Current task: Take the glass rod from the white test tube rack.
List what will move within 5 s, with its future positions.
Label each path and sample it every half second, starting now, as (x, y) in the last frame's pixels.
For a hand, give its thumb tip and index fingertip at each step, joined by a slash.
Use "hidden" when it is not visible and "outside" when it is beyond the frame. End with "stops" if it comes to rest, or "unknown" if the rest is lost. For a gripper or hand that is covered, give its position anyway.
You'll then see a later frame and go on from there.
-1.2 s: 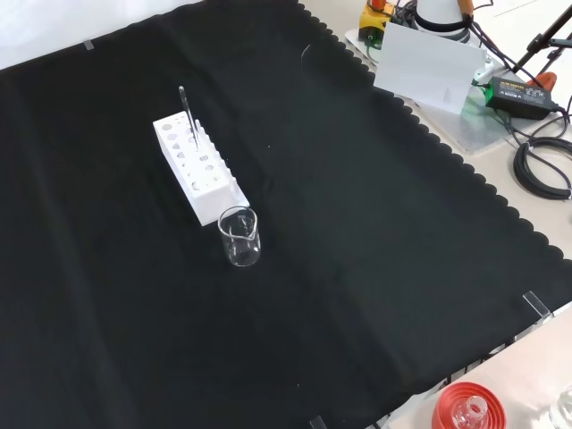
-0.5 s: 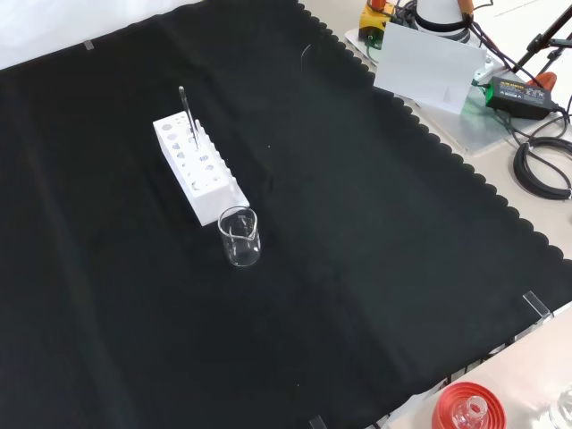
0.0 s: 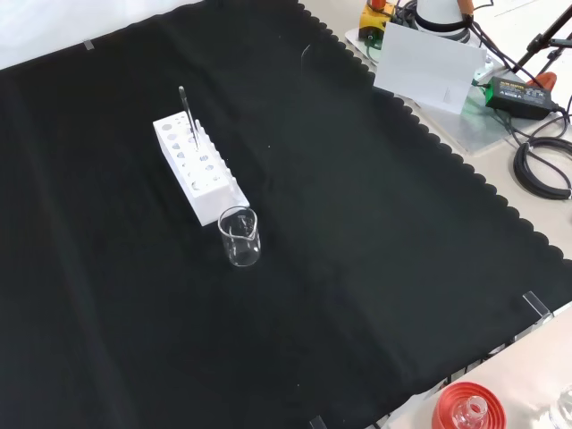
white five-fingered robot hand: outside outside outside outside (240, 17)/(186, 23) (227, 32)/(177, 42) (216, 42)/(169, 54) (211, 51)/(167, 65) (209, 70)/(168, 86) (205, 79)/(166, 96) (206, 86)/(171, 104)

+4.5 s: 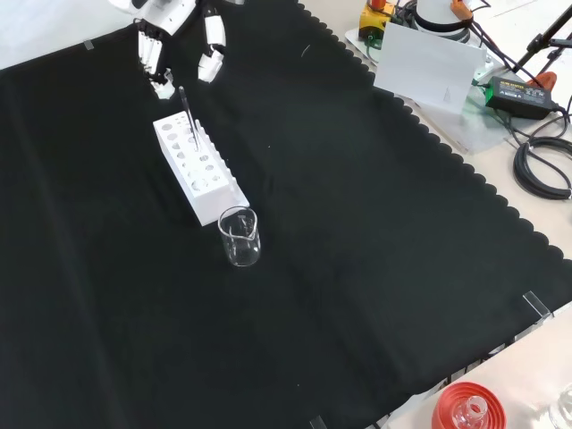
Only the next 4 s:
glass rod: (194, 135) (194, 135) (194, 135) (194, 135) (192, 135) (187, 134) (182, 129) (178, 103) (188, 85)
white five-fingered robot hand: (205, 79)/(166, 96) (206, 86)/(171, 104) (205, 92)/(175, 109) (202, 98)/(178, 113) (196, 107)/(177, 117) (187, 109)/(174, 113) (179, 105)/(170, 107) (185, 77)/(175, 80) (200, 56)/(189, 59)

